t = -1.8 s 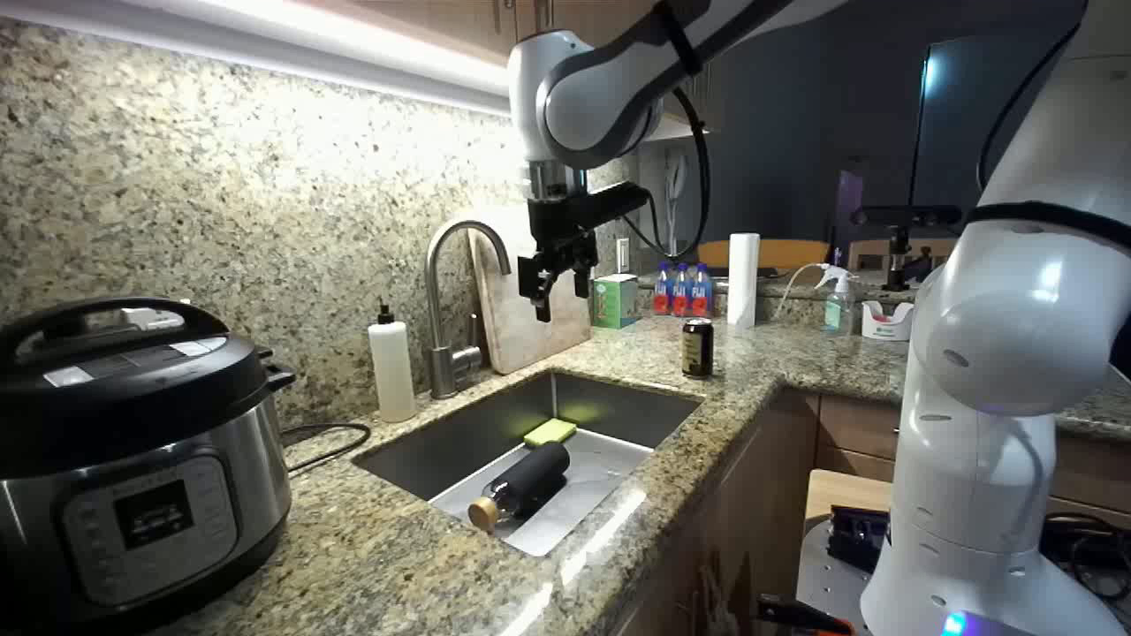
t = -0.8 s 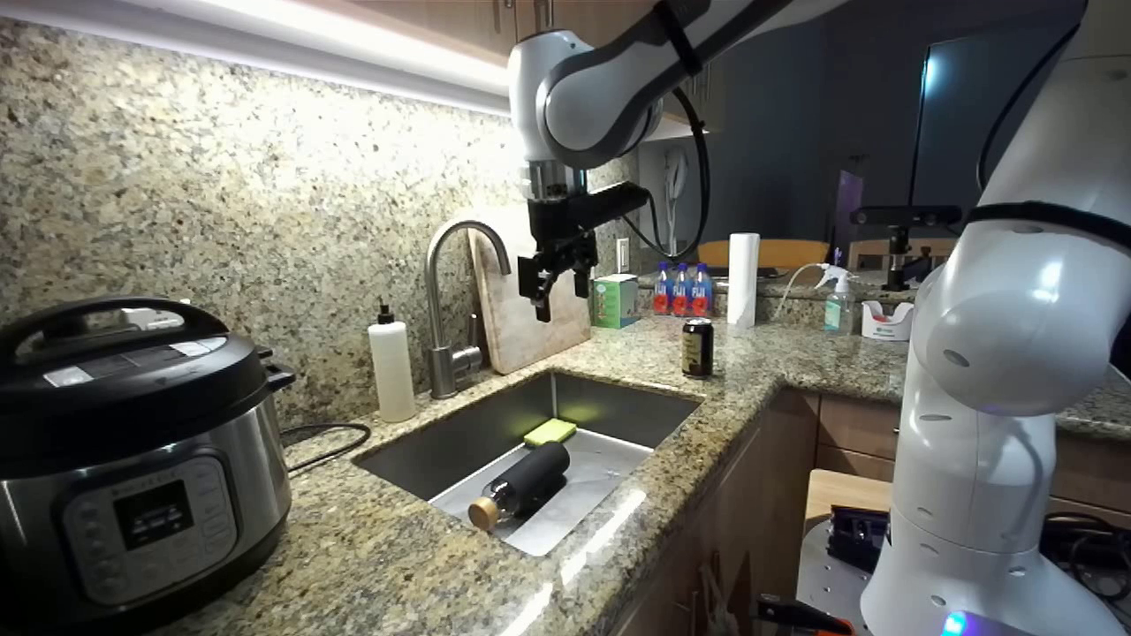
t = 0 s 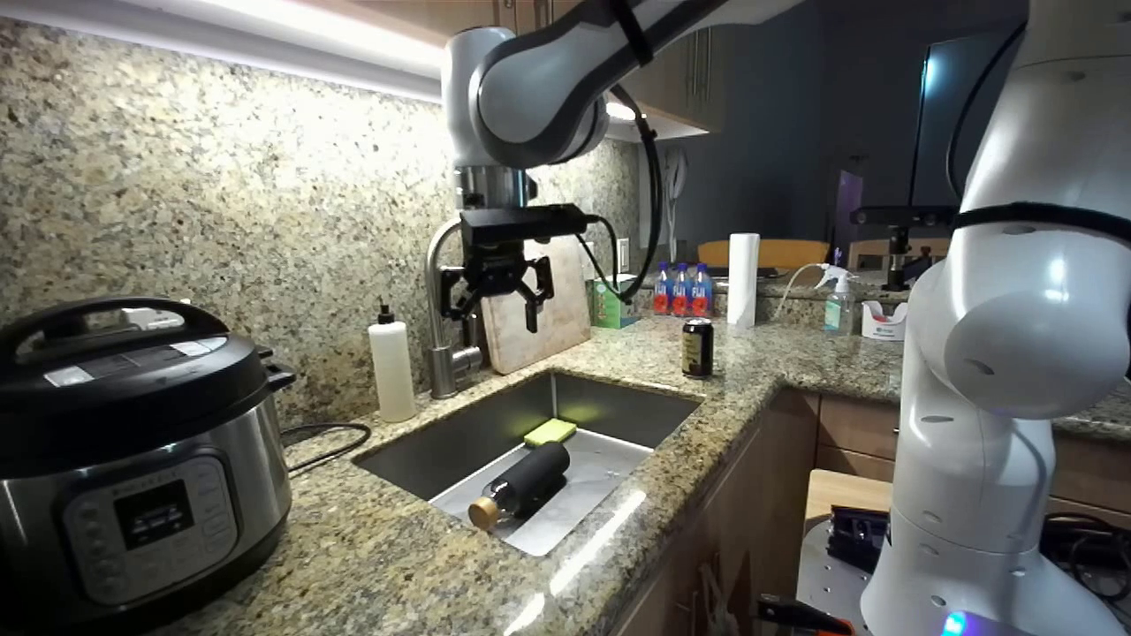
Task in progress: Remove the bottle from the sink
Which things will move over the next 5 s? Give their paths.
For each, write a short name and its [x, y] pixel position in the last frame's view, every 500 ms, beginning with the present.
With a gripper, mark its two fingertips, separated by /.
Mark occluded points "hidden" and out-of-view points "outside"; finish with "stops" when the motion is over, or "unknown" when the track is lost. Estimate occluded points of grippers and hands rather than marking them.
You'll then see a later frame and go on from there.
gripper: [531, 331]/[470, 344] [470, 382]/[404, 382] [438, 402]/[384, 387] [439, 392]/[402, 366] [458, 393]/[439, 362] [490, 387]/[485, 356] [510, 410]/[499, 384] [526, 408]/[512, 384] [527, 415]/[498, 397] [547, 418]/[511, 409] [551, 448]/[515, 440]

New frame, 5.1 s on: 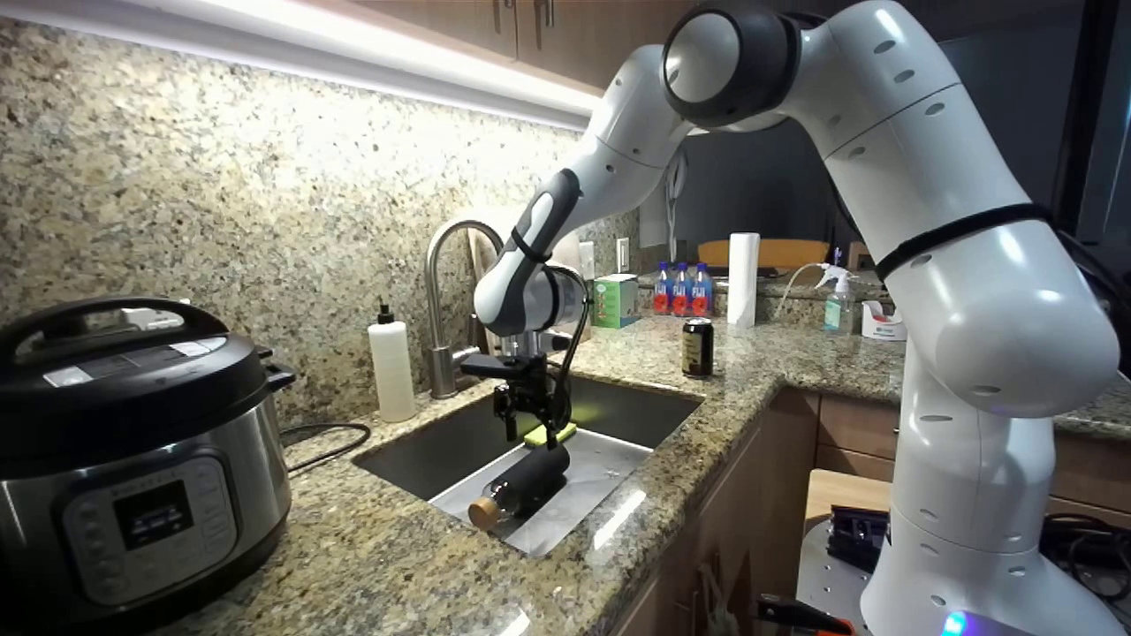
black-sleeved glass bottle with wooden cap: [525, 484] [525, 484] [526, 484] [532, 488] [530, 486] [528, 485] [524, 485] [516, 486] [515, 479] [517, 457] [530, 430]
gripper: [551, 449]/[515, 441] [537, 441]/[502, 432] [538, 456]/[506, 450] [550, 476]/[518, 476] [552, 495]/[527, 496] [551, 495]/[526, 496] [540, 496]/[515, 493] [529, 504]/[504, 497] [529, 497]/[505, 489] [528, 477]/[503, 469] [541, 452]/[515, 443]

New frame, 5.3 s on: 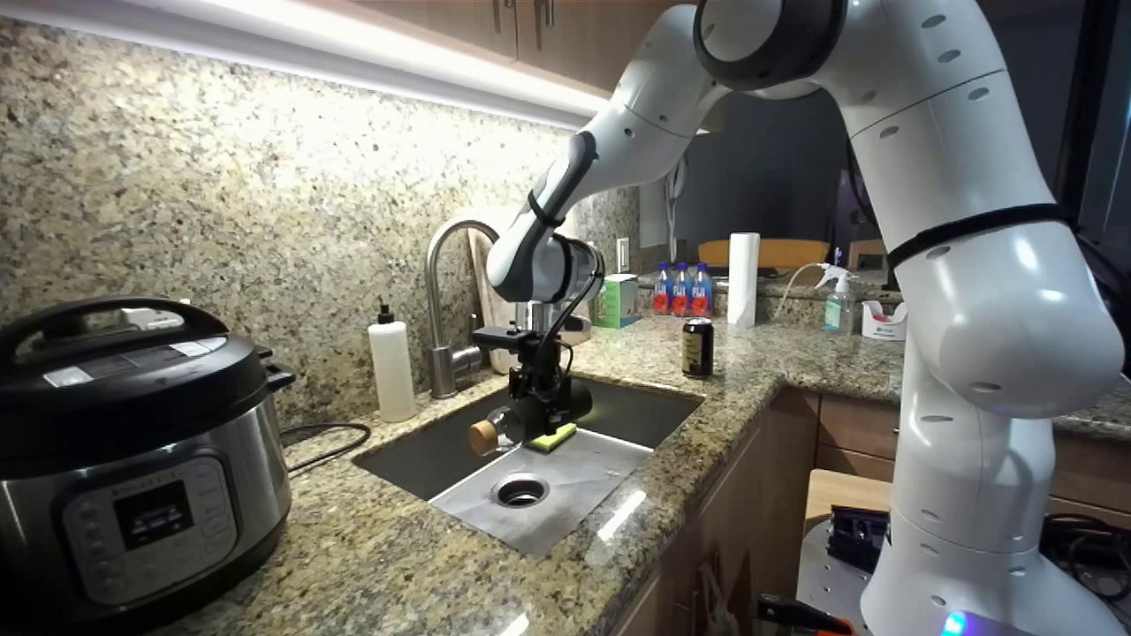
black-sleeved glass bottle with wooden cap: [537, 415] [570, 385] [604, 353] [606, 315] [616, 290] [627, 266] [635, 257] [652, 262] [668, 271] [676, 279] [678, 294]
gripper: [550, 435]/[526, 426] [580, 405]/[559, 397] [614, 372]/[593, 366] [615, 332]/[594, 329] [631, 297]/[611, 293] [633, 278]/[616, 272] [635, 273]/[622, 267] [649, 276]/[638, 271] [666, 285]/[658, 281] [670, 293]/[667, 290] [672, 306]/[671, 303]

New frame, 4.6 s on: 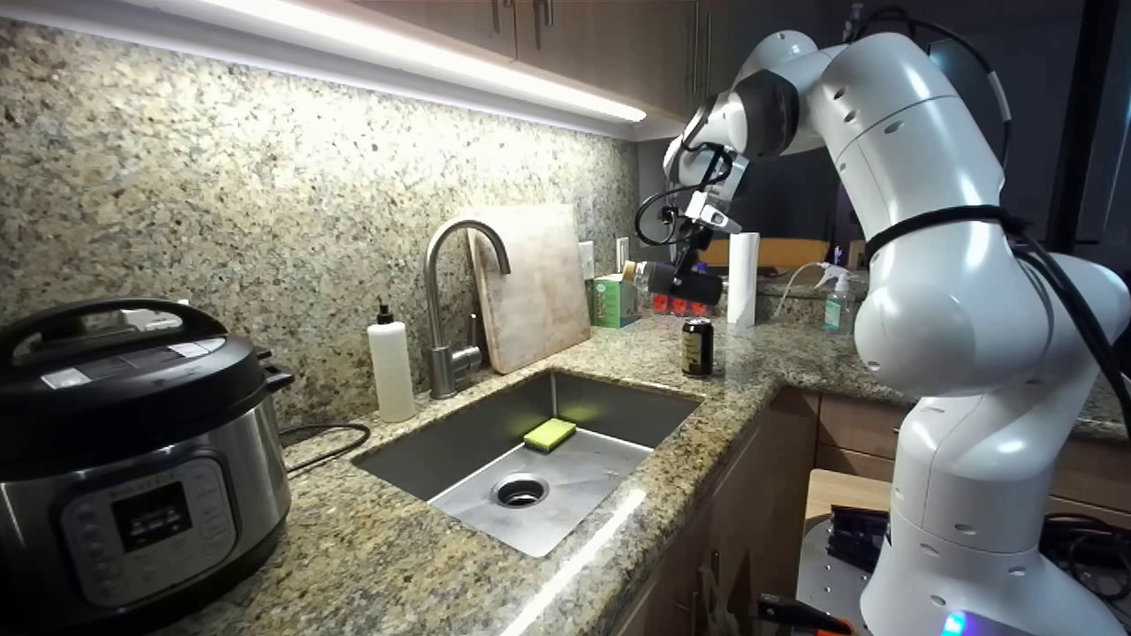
black-sleeved glass bottle with wooden cap: [677, 281] [678, 297] [681, 310] [684, 322] [684, 329] [682, 328] [681, 329] [681, 335] stops
gripper: [671, 295]/[669, 292] [672, 309]/[670, 307] [672, 322]/[672, 321] [677, 334]/[678, 334] [677, 341]/[679, 341] stops

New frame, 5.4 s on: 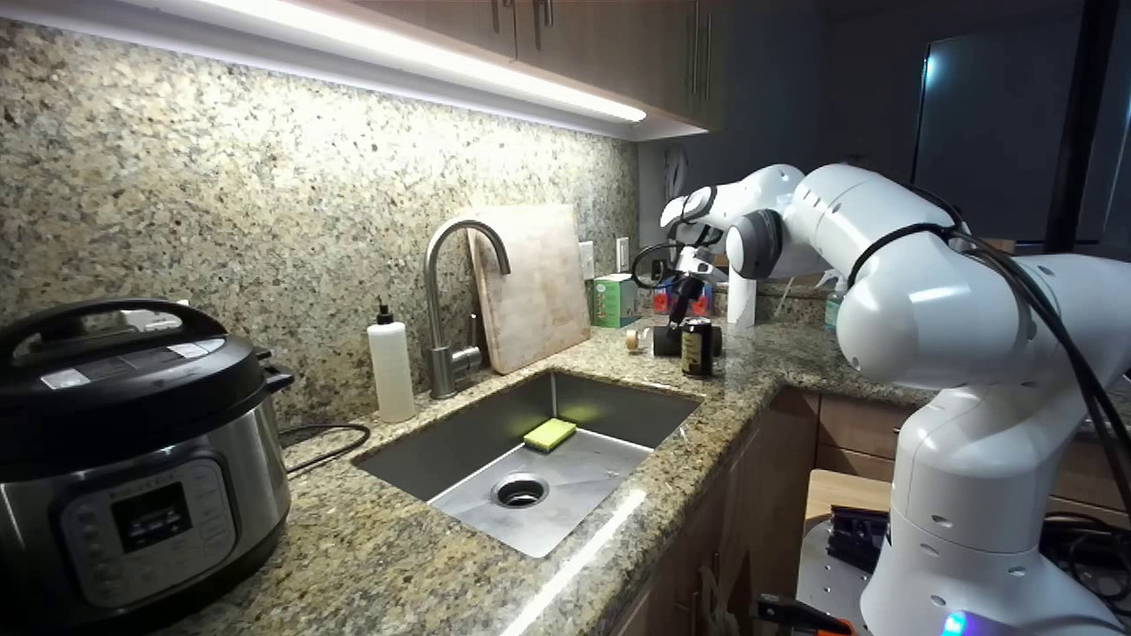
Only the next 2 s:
gripper: [670, 338]/[669, 342] [656, 331]/[656, 331] [644, 319]/[645, 313] [641, 327]/[644, 317] [642, 329]/[645, 318]

